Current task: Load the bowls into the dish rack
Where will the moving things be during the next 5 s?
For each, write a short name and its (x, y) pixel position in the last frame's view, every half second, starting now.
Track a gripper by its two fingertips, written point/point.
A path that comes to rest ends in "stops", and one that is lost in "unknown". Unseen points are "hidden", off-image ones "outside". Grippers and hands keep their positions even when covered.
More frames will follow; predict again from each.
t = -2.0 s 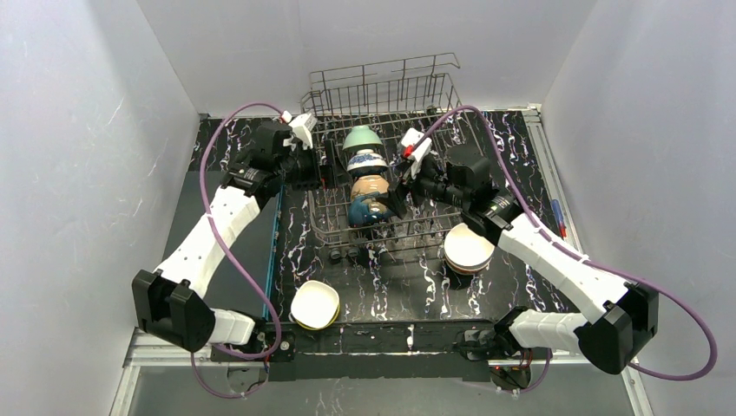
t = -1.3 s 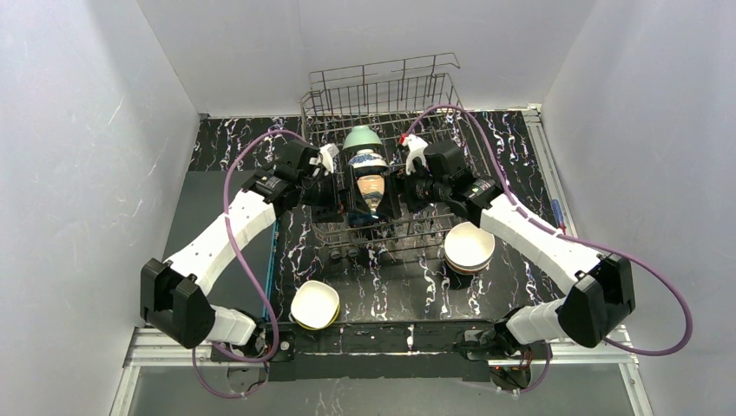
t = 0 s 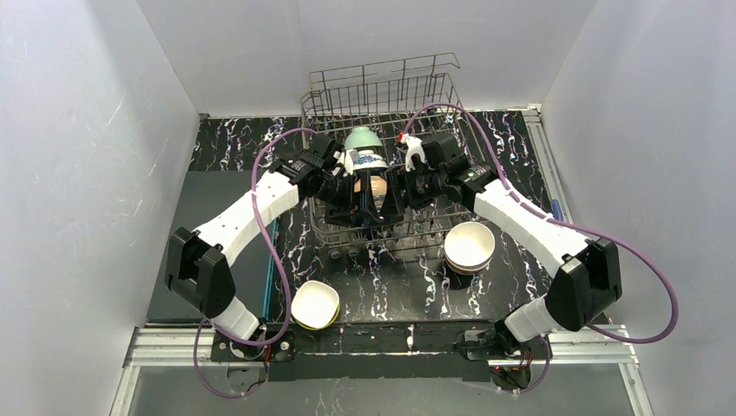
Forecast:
robot's left gripper: (357, 225)/(378, 219) (357, 225)/(377, 220) (356, 224)/(379, 218) (354, 216)/(375, 205) (343, 203)/(353, 197) (343, 203)/(346, 203) (354, 209)/(357, 208) (353, 208)/(354, 208) (357, 184)/(357, 184) (356, 185)/(363, 183) (350, 191)/(364, 187)
robot's right gripper: (381, 212)/(400, 206) (371, 201)/(389, 195) (370, 199)/(389, 193) (371, 197)/(392, 189) (372, 197)/(393, 189) (374, 197)/(395, 188) (374, 198)/(394, 189) (373, 199)/(393, 190) (373, 200)/(393, 191) (368, 200)/(389, 190) (366, 200)/(385, 191)

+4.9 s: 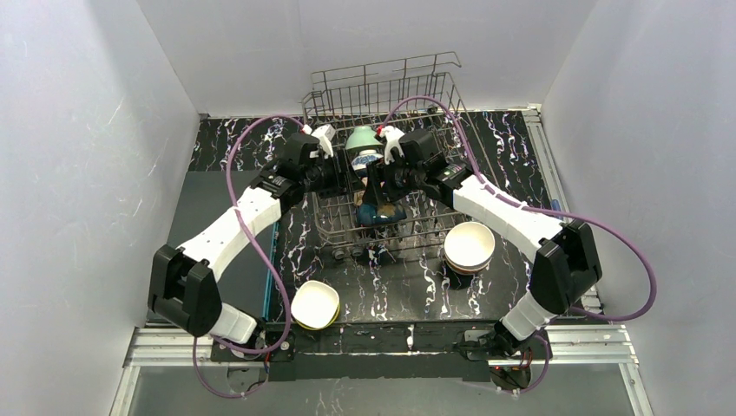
dark blue bowl: (381, 213) (385, 213) (394, 214) (396, 214) (397, 213) (398, 213) stops
tan floral bowl: (374, 190) (376, 190) (382, 191) (383, 191) (385, 191) stops
robot's left gripper: (351, 189)/(364, 185) (350, 199)/(367, 193) (361, 209)/(377, 202) (355, 205)/(368, 201) (358, 201)/(372, 212) (360, 199)/(369, 216) (362, 195)/(372, 209) (366, 201)/(374, 207) (362, 169)/(368, 171) (358, 182)/(376, 179) (374, 200)/(387, 184)
robot's right gripper: (366, 200)/(384, 191) (371, 201)/(396, 191) (383, 204)/(405, 197) (385, 204)/(406, 197) (386, 204)/(406, 197) (386, 204)/(406, 197) (387, 204)/(407, 196) (390, 202)/(410, 194) stops

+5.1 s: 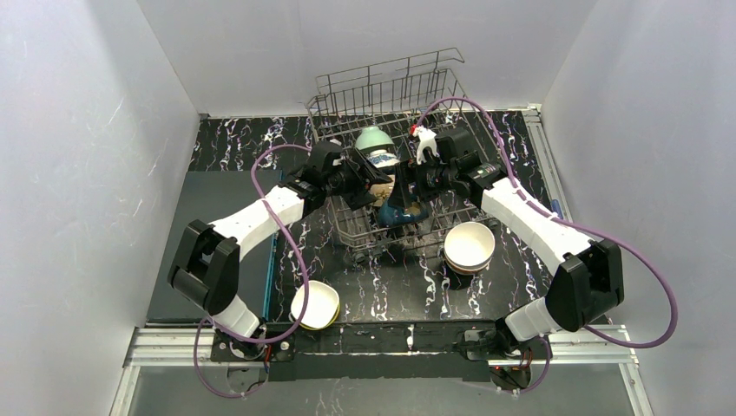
dark blue bowl: (404, 213) (403, 212) (403, 211) (403, 210) (403, 210) (402, 209) (396, 202) (390, 194) (381, 178) (371, 156) (356, 134)
robot's left gripper: (377, 196)/(388, 179) (371, 199)/(385, 183) (353, 170)/(376, 172) (374, 183)/(396, 202) (395, 198)/(411, 226) (396, 199)/(408, 224) (395, 191)/(409, 214) (387, 179)/(405, 198) (370, 160)/(391, 172) (358, 139)/(379, 145) (350, 109)/(371, 117)
robot's right gripper: (390, 203)/(413, 194) (390, 203)/(415, 193) (396, 203)/(420, 195) (424, 182)/(445, 186) (424, 185)/(445, 189) (423, 188)/(444, 192) (423, 188)/(443, 192) stops

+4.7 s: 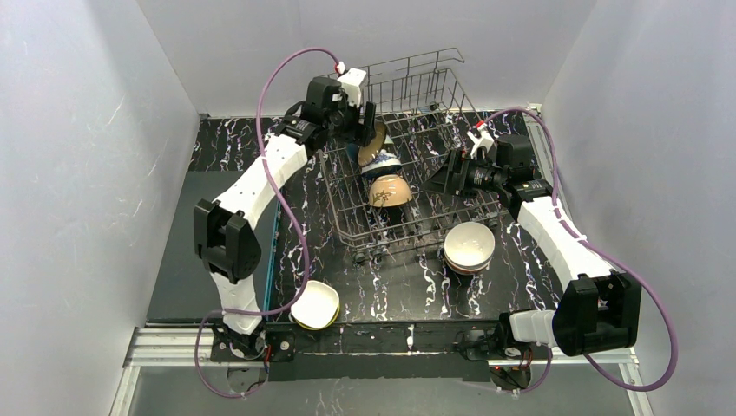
dark blue bowl: (367, 142) (346, 126) (337, 137) (336, 147) (336, 147) (336, 147) (336, 148) (335, 144) (334, 138) (337, 123) (342, 107)
robot's left gripper: (353, 127)/(374, 132) (349, 91)/(365, 100) (344, 83)/(345, 83) (334, 114)/(359, 118) (321, 130)/(346, 120) (334, 131)/(349, 120) (334, 144)/(351, 139) (350, 143)/(351, 142) (346, 135)/(346, 135) (338, 102)/(338, 102) (346, 88)/(346, 88)
robot's right gripper: (421, 185)/(440, 188) (420, 187)/(438, 190) (420, 188)/(438, 192) (401, 192)/(420, 194) (373, 168)/(395, 163) (372, 172)/(394, 168) (375, 175)/(398, 171) (377, 169)/(400, 166) (373, 160)/(396, 156) (359, 144)/(377, 138) (341, 129)/(359, 119)

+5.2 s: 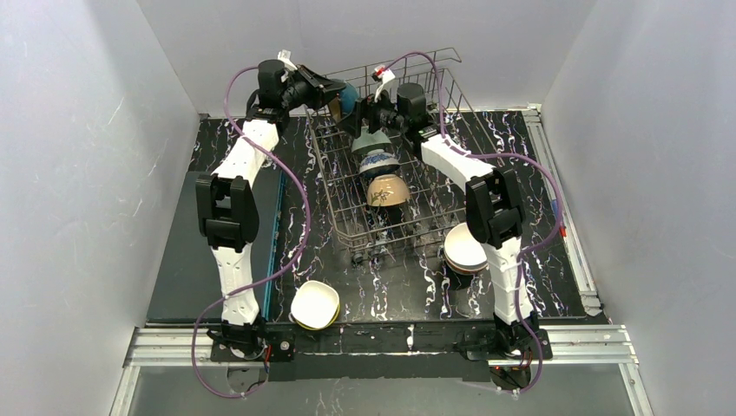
dark blue bowl: (344, 102) (343, 103) (344, 107) (344, 112) (343, 120) (341, 119) (340, 114) (338, 114) (336, 113) (336, 110) (338, 104)
robot's left gripper: (344, 85)/(344, 85) (342, 86)/(342, 86) (344, 91)/(344, 91) (344, 93)/(344, 93) (339, 104)/(342, 89) (305, 114)/(311, 95) (287, 141)/(303, 128) (282, 185)/(301, 175) (278, 194)/(297, 186) stops
robot's right gripper: (337, 123)/(355, 112) (336, 120)/(357, 107) (335, 114)/(357, 100) (336, 116)/(356, 104) (337, 124)/(357, 112) (336, 130)/(355, 115) (332, 133)/(346, 110) (336, 133)/(344, 107) (337, 132)/(343, 107) (339, 128)/(343, 103) (345, 121)/(345, 96)

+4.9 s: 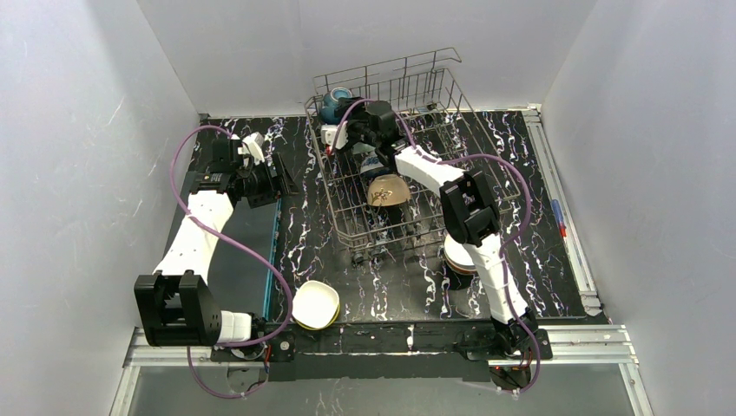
dark blue bowl: (337, 105) (346, 103) (355, 102) (361, 110) (360, 118) stops
robot's left gripper: (279, 199)/(298, 190) (279, 201)/(299, 191) (279, 201)/(299, 191) (279, 201)/(299, 192) (279, 201)/(299, 192) (280, 197)/(299, 187) (289, 196)/(304, 187) (304, 212)/(317, 206) (379, 209)/(395, 211) (454, 236)/(471, 249) (472, 247)/(486, 259)
robot's right gripper: (343, 123)/(342, 99) (368, 117)/(367, 93) (368, 118)/(367, 94) (368, 118)/(366, 91) (368, 120)/(369, 93) (374, 106)/(384, 75) (384, 133)/(411, 114) (415, 141)/(443, 136) (450, 142)/(468, 152) (474, 146)/(501, 159) (484, 161)/(514, 174)

